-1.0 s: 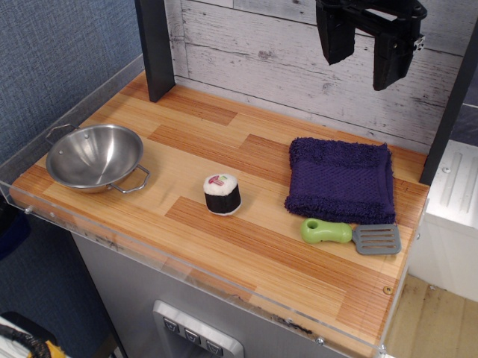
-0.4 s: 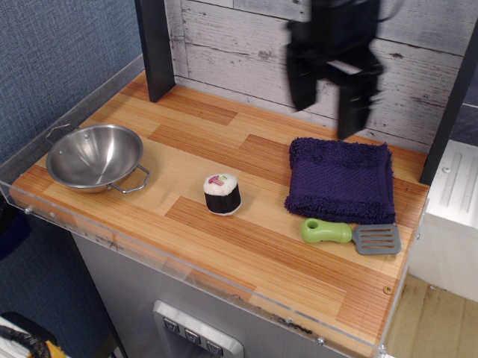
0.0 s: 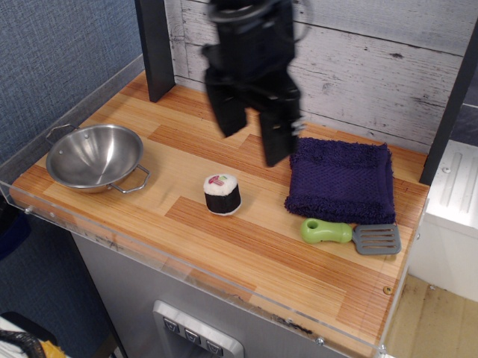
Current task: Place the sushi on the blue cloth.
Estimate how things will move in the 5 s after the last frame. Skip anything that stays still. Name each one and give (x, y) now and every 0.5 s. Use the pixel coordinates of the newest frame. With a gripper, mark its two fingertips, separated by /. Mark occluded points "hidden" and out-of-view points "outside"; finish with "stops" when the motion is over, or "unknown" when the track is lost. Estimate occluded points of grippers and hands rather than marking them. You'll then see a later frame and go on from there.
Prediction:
sushi roll: (223, 195) (223, 195) (223, 195) (223, 195) (221, 193) (215, 190) (216, 181) (231, 156) (282, 103) (359, 109) (362, 125)
black robot gripper: (232, 134)/(274, 164) (184, 146)/(228, 177) (158, 165)/(202, 192) (161, 184)/(204, 209) (169, 194)/(210, 215) (187, 198)/(221, 217) (198, 193)/(224, 207) (214, 170)/(240, 181) (267, 119)/(295, 129) (338, 124)/(369, 136) (339, 140)/(372, 153)

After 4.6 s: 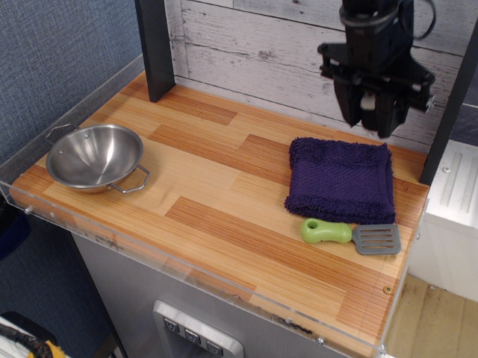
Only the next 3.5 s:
sushi roll: (375, 110) (359, 129) (342, 149) (329, 164) (324, 166) stops
dark blue cloth: (341, 181) (340, 180) (338, 180) (336, 179) (331, 181) stops
black robot gripper: (353, 125)/(384, 137) (335, 144)/(369, 157) (318, 163)/(353, 178) (303, 178)/(341, 195) (297, 178)/(341, 200) (295, 148)/(349, 171) (288, 109)/(348, 132) (282, 95)/(344, 117)

